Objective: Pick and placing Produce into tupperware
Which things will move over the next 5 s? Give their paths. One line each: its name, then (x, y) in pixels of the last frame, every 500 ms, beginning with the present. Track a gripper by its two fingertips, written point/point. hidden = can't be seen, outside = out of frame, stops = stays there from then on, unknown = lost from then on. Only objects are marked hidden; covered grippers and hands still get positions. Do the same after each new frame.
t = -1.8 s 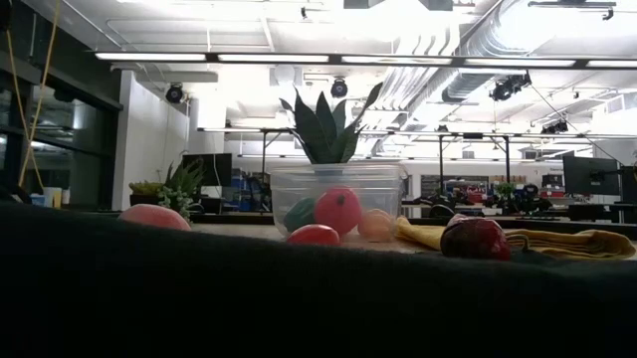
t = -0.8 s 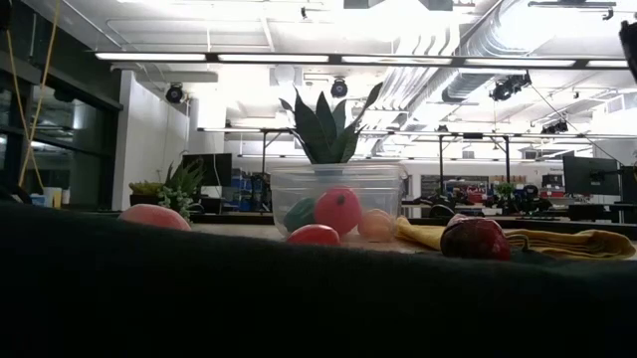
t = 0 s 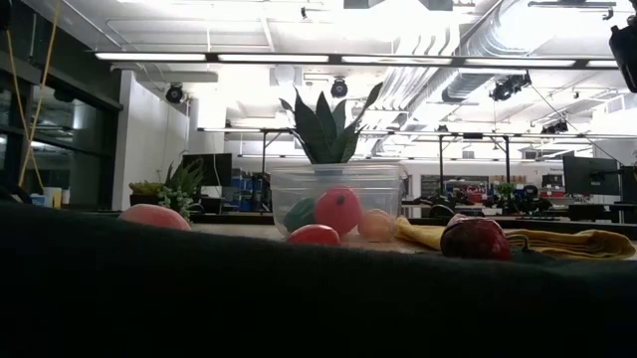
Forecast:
small red strawberry: hidden hidden hidden hidden hidden hidden hidden hidden hidden (452, 76) (416, 85)
robot's right gripper: outside outside outside outside outside outside outside outside outside (471, 79)/(476, 93) (372, 90)/(379, 99)

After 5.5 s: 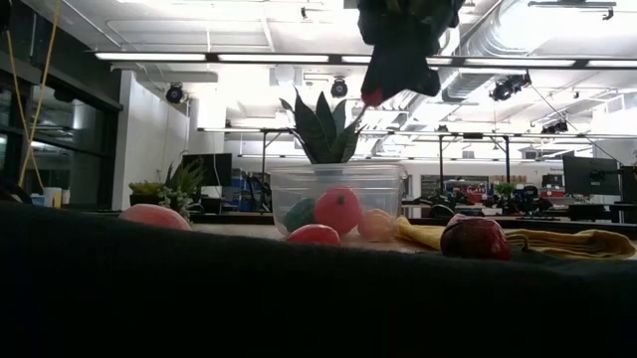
small red strawberry: (372, 96) (377, 80) (385, 104) (368, 130) (367, 131) (379, 226) stops
robot's left gripper: outside outside outside outside outside outside outside outside (146, 71)/(133, 59) (191, 117)/(183, 108) (163, 153)/(163, 144)
robot's right gripper: (367, 98)/(372, 106) (372, 79)/(373, 85) (383, 104)/(384, 109) (365, 130)/(366, 135) (363, 132)/(365, 136) (363, 130)/(366, 138) (393, 78)/(397, 86) (422, 75)/(429, 87) (420, 81)/(427, 93) (437, 86)/(443, 97) (458, 83)/(462, 94)

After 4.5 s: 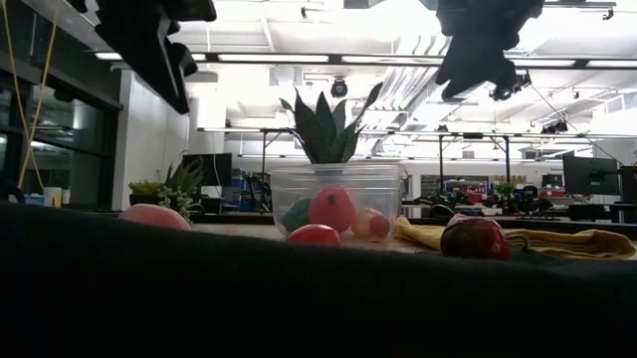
robot's left gripper: (191, 117)/(183, 108) (163, 153)/(163, 144) (176, 138)/(180, 128) (180, 143)/(183, 132) (183, 171)/(179, 164) (174, 219)/(168, 217) (180, 223)/(176, 223) (191, 215)/(189, 213) (197, 221)/(197, 219) (190, 234)/(187, 234) (193, 238)/(190, 238)
robot's right gripper: (437, 86)/(443, 97) (458, 83)/(462, 94) (467, 73)/(471, 84) stops

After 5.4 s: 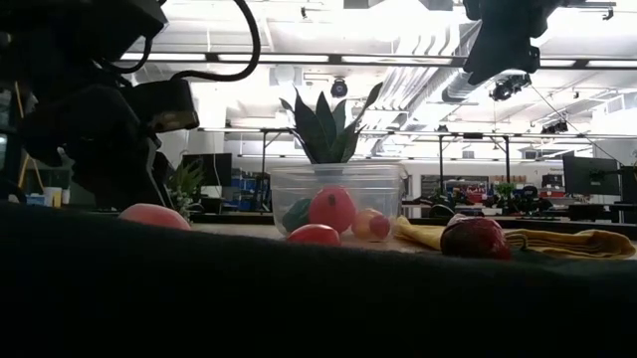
green pepper: hidden (184, 218) (202, 176) (244, 120) (268, 112) (289, 122) (302, 140) (303, 169) (300, 203) (299, 223) (299, 223)
robot's left gripper: (192, 239)/(189, 240) (194, 245)/(193, 245) (224, 192)/(223, 189) (254, 134)/(255, 129) (280, 118)/(283, 114) (294, 121)/(295, 116) (307, 152)/(309, 148) (310, 157)/(314, 152) (310, 150)/(313, 142) (270, 103)/(271, 97) (200, 60)/(199, 55)
robot's right gripper: (465, 74)/(470, 85) (465, 74)/(470, 85) (466, 75)/(470, 85) (461, 71)/(466, 82) (458, 69)/(462, 80) (456, 69)/(461, 79) (454, 70)/(460, 80) (453, 69)/(459, 79) (453, 69)/(459, 79) (453, 69)/(459, 79) (460, 59)/(464, 72)

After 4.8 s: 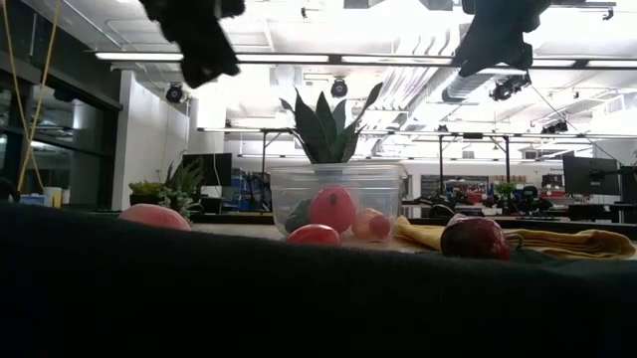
robot's left gripper: (245, 77)/(244, 70) (136, 30)/(135, 29) outside outside outside outside outside outside outside outside outside
robot's right gripper: (456, 65)/(460, 76) (468, 48)/(471, 63) (439, 28)/(440, 49) (459, 16)/(459, 41) outside/(472, 18) outside/(430, 5) (442, 16)/(438, 58) (475, 120)/(469, 153) (483, 113)/(459, 153) (460, 172)/(449, 194) (477, 236)/(460, 243)

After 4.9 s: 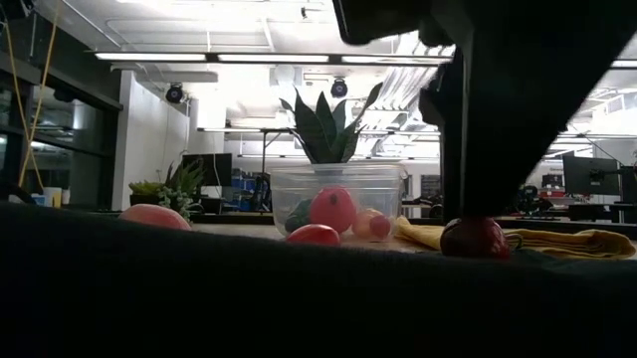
dark red onion: (476, 242) (478, 242) (481, 244) (452, 195) (382, 72) (355, 52) (358, 97) (360, 118) (361, 119) hidden (374, 212)
robot's right gripper: (472, 216)/(454, 228) (512, 298)/(486, 288) (504, 294)/(486, 287) (503, 289)/(495, 287) (401, 95)/(404, 111) (324, 35)/(331, 47) (349, 108)/(356, 111) (357, 130)/(363, 131) (357, 131)/(363, 132) (354, 130)/(366, 133) (317, 87)/(330, 100)

